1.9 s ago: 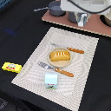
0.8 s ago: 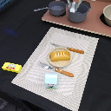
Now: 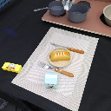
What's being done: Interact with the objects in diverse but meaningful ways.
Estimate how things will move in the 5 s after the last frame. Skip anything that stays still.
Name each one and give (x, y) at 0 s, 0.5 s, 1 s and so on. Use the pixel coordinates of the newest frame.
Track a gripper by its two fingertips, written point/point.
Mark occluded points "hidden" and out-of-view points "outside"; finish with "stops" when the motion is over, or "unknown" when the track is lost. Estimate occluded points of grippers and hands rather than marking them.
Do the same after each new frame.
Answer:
white toy fried egg: (67, 5) (63, 2) (60, 1) (57, 0) (57, 1) (58, 3) (55, 7) (54, 8) (54, 8) (54, 8) hidden
gripper: (70, 6)/(66, 5) (66, 3)/(63, 3) (63, 1)/(60, 1) outside outside outside outside outside outside (63, 9)/(47, 8) (58, 21)/(41, 19)

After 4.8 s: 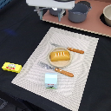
gripper: (60, 16)/(44, 15) (54, 28)/(37, 26) (50, 42)/(32, 39) (50, 55)/(32, 52) (56, 62)/(36, 58) (61, 61)/(41, 58) (63, 67)/(43, 64) (66, 78)/(46, 75) (66, 79)/(47, 76) (65, 76)/(45, 76) (62, 76)/(42, 78)

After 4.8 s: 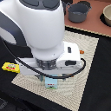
light blue milk carton: (51, 81) (51, 81) (52, 81) (53, 81) (55, 81) (56, 79) (61, 70) (63, 64) (64, 58) (65, 53) (67, 47)
gripper: (63, 77)/(43, 77) (64, 75)/(44, 77) (64, 75)/(45, 77) (63, 76)/(45, 78) (61, 77)/(48, 78) (61, 76)/(50, 77) (67, 64)/(54, 66) (68, 59)/(55, 62) (69, 52)/(58, 55) (71, 46)/(60, 48) (73, 46)/(62, 43)

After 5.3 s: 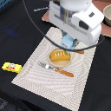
light blue milk carton: (68, 44) (72, 32) (72, 24) (68, 22) (62, 21) (57, 20) (54, 21) (51, 23) (48, 23) (45, 23) (42, 26)
gripper: (74, 44)/(65, 38) (78, 31)/(69, 26) (81, 19)/(71, 15) (75, 20)/(67, 15) (69, 19)/(61, 14) (64, 19)/(57, 14) (60, 21)/(54, 15) (56, 22)/(51, 17) (50, 23)/(47, 18) (47, 24)/(45, 18) (45, 25)/(44, 20)

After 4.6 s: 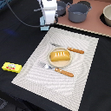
light blue milk carton: (45, 23) (41, 26) (39, 28) (39, 28) stops
gripper: (47, 24)/(45, 18) (44, 26)/(43, 21) (41, 28)/(40, 23) (42, 30)/(40, 21) (42, 26)/(41, 18) (37, 22)/(37, 13) (27, 31)/(28, 21) (13, 43)/(16, 31) (4, 53)/(10, 40) (2, 60)/(10, 46) (0, 67)/(9, 53)

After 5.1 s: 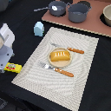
yellow toy butter block: (12, 67) (12, 67) (11, 69) (10, 71) (9, 71) (8, 68) (12, 66) (21, 71) (30, 77) hidden hidden
gripper: (1, 69)/(10, 54) (4, 73)/(12, 58) (6, 76)/(14, 62) (8, 77)/(14, 67) (9, 76)/(13, 70) (6, 72)/(10, 66) (10, 69)/(13, 62) (19, 73)/(22, 66) (29, 80)/(32, 73) (39, 85)/(41, 77) (48, 88)/(49, 81)

